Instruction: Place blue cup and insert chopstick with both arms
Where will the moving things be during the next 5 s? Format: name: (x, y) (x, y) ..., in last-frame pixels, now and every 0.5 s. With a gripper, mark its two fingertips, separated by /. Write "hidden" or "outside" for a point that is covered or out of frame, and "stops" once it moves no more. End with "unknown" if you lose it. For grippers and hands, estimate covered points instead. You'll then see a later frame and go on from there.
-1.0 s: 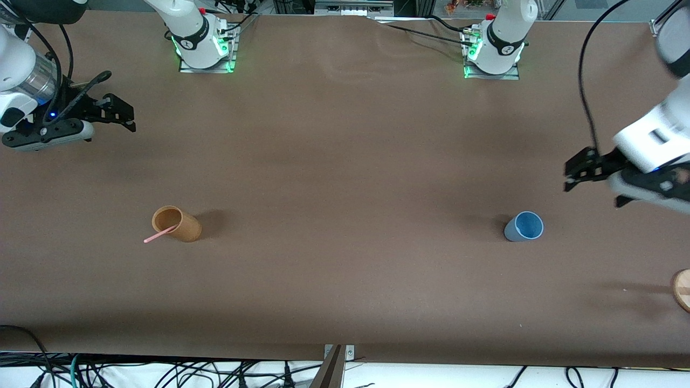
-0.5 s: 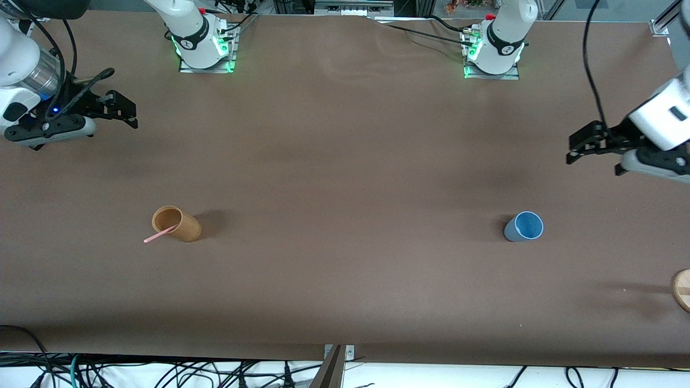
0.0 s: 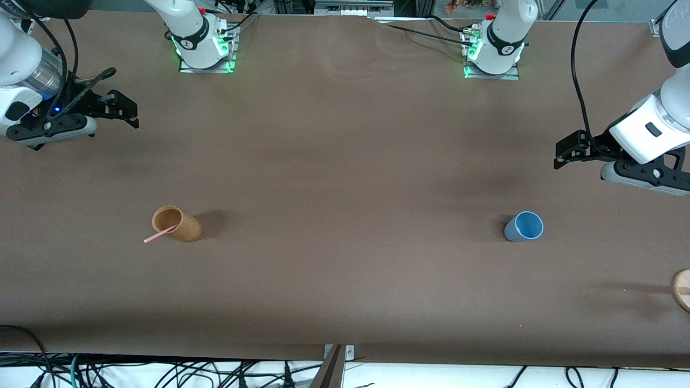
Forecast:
blue cup: (524, 226) (524, 226) (524, 226) (524, 226) (524, 226) (524, 226) (519, 226) (511, 224) (489, 220) (395, 193) (363, 180)
robot's left gripper: (556, 165)/(599, 175) (555, 165)/(599, 175) (554, 165)/(597, 175) (545, 174)/(586, 183) (513, 209)/(546, 216) (502, 219)/(533, 226) (502, 225)/(527, 230) (515, 228)/(518, 228) (480, 216)/(482, 216) (388, 180)/(390, 180) (352, 178)/(354, 178)
robot's right gripper: (95, 133)/(135, 125) (96, 133)/(136, 126) (97, 134)/(138, 127) (98, 135)/(138, 128) (98, 136)/(139, 129) (99, 139)/(139, 131) (121, 195)/(157, 188) (134, 227)/(168, 218) (143, 235)/(164, 229) (148, 237)/(160, 234) (154, 238)/(157, 237)

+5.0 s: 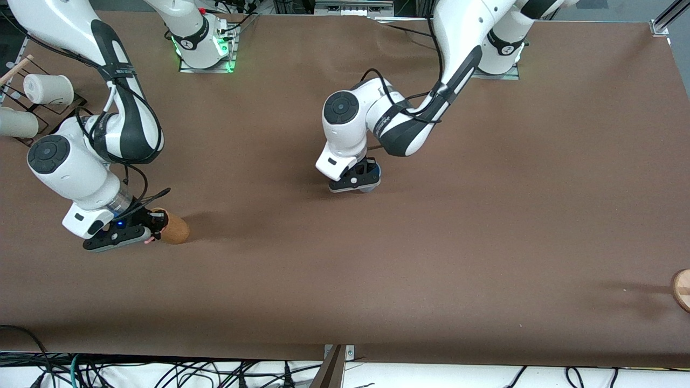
pink chopstick: (163, 233) (155, 234) (140, 212) (187, 195) (233, 178) (307, 177) (349, 182) (357, 183) (359, 184) (358, 192) (357, 192)
robot's left gripper: (352, 178)/(354, 178) (347, 185)/(348, 185) (341, 191)/(354, 188) (334, 187)/(365, 182) (424, 187)/(463, 190) (542, 179)/(588, 186) (573, 165)/(618, 173) (555, 162)/(597, 171) (551, 163)/(593, 172) stops
robot's right gripper: (154, 238)/(157, 237) (147, 241)/(150, 240) (125, 218)/(129, 217) (149, 202)/(153, 201) (227, 184)/(230, 183) (308, 182)/(311, 182) (351, 190)/(355, 189) (356, 191)/(360, 191) (358, 185)/(362, 185) (347, 188)/(366, 187) (289, 193)/(327, 193)

